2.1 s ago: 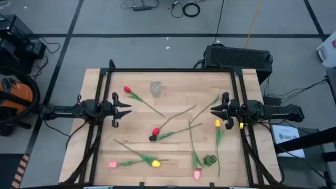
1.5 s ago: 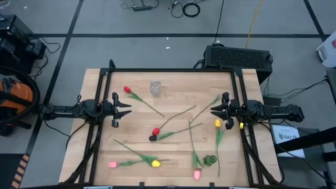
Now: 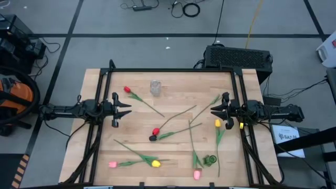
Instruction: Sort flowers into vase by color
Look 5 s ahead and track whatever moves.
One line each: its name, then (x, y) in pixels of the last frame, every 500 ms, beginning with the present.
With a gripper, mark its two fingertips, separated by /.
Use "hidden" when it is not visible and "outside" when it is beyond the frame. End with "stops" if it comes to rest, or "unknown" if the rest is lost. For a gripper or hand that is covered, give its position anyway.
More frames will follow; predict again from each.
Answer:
yellow tulip: (218, 143) (218, 143) (218, 143) (218, 143) (218, 143) (218, 143) (218, 143) (218, 143) (219, 142) (220, 139) (219, 133)
robot's right gripper: (211, 112)/(210, 109) (211, 112)/(210, 109) (211, 110)/(210, 107) (211, 110)/(211, 107) (218, 95)/(219, 92) (220, 95)/(222, 93) (216, 114)/(220, 114) (215, 133)/(222, 133) (217, 134)/(222, 135) (216, 122)/(216, 122) (216, 103)/(217, 103)

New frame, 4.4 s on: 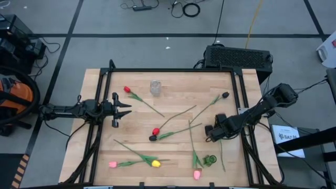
yellow tulip: (220, 141) (219, 134) (218, 128) (219, 132) (220, 140) (220, 146) (220, 147) (218, 146) stops
robot's right gripper: (216, 127)/(217, 127) (216, 106)/(216, 106) (216, 112)/(216, 112) (216, 127)/(216, 127) (217, 133)/(217, 133) (217, 144)/(217, 144) (217, 146)/(217, 145) (219, 148)/(220, 144) (228, 152)/(229, 149) (236, 146)/(236, 146) (235, 146)/(235, 146)

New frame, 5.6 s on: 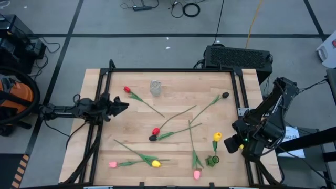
red tulip with bare stem: (172, 119) (172, 119) (172, 119) (172, 119) (172, 119) (173, 119) (171, 118) (163, 113) (148, 113) (140, 112) (138, 108)
robot's left gripper: (129, 105)/(128, 107) (131, 104)/(131, 107) (144, 108)/(145, 112) (161, 113)/(162, 117) (166, 119)/(168, 122) (166, 121)/(168, 123) (167, 119)/(167, 119) (159, 114)/(159, 114) (146, 112)/(146, 112) (130, 116)/(130, 116) (133, 107)/(133, 107)
robot's right gripper: (231, 141)/(231, 141) (230, 139)/(230, 139) (231, 137)/(231, 137) (231, 137)/(231, 137) (231, 137)/(231, 137) (230, 135)/(230, 135) (230, 134)/(230, 134) (234, 126)/(234, 126) (211, 101)/(211, 101) (162, 110)/(162, 110) (158, 110)/(158, 109)

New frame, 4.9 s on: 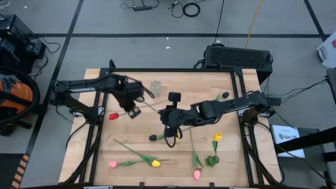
red tulip with bare stem: (136, 109) (144, 106) (149, 107) (151, 109) (152, 110) (156, 111) (149, 102) (142, 95) stops
robot's left gripper: (132, 110)/(132, 110) (141, 108)/(141, 108) (143, 110)/(143, 110) (146, 111)/(146, 111) (147, 109)/(147, 110) (143, 99)/(144, 101) (118, 80)/(119, 82) (135, 81)/(135, 85) (140, 84)/(140, 88) (130, 83)/(130, 87) (140, 86)/(140, 90)
robot's right gripper: (159, 111)/(159, 110) (150, 115)/(150, 111) (149, 111)/(148, 107) (151, 107)/(151, 104) (152, 106)/(152, 106) (159, 108)/(159, 108) (150, 105)/(150, 105) (138, 94)/(138, 94) stops

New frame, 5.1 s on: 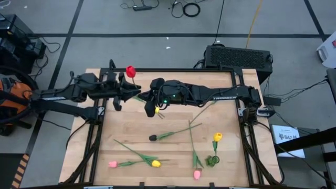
red tulip with bare stem: (141, 94) (142, 94) (142, 94) (144, 83) (146, 73) (150, 67) (158, 72) (160, 70) stops
robot's left gripper: (141, 87)/(141, 90) (141, 88)/(141, 88) (141, 89)/(141, 89) (141, 83)/(141, 83) (147, 65)/(147, 65) (150, 60)/(150, 60) (156, 70)/(157, 72) (148, 65)/(150, 67) (143, 79)/(145, 81) (146, 93)/(148, 95) (144, 97)/(145, 99)
robot's right gripper: (139, 95)/(139, 95) (139, 95)/(139, 95) (145, 93)/(147, 89) (190, 93)/(193, 88) (210, 91)/(212, 87) (206, 95)/(207, 91) (206, 93)/(207, 89) (206, 92)/(207, 89) (202, 91)/(204, 88) (199, 92)/(202, 90) (209, 94)/(211, 95)

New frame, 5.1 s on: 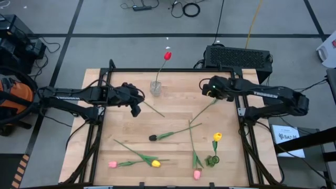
black tulip: (210, 105) (210, 105) (210, 105) (210, 105) (211, 106) (210, 107) (201, 95) (185, 82) (167, 74) (153, 69) (153, 71)
robot's left gripper: (143, 97)/(144, 99) (142, 96)/(143, 99) (139, 97)/(140, 99) (135, 95)/(136, 98) (135, 95)/(136, 98) (135, 95)/(136, 98) (135, 95)/(136, 98) (135, 95)/(136, 98) (136, 96)/(137, 99) (128, 100)/(128, 102) (127, 100)/(127, 103)
robot's right gripper: (210, 95)/(211, 95) (214, 101)/(217, 102) (210, 100)/(214, 101) (209, 101)/(213, 102) (216, 98)/(220, 100) (213, 104)/(216, 105) (205, 89)/(205, 89) (197, 63)/(197, 63) (160, 67)/(160, 67) (151, 61)/(151, 61) (150, 68)/(150, 68)

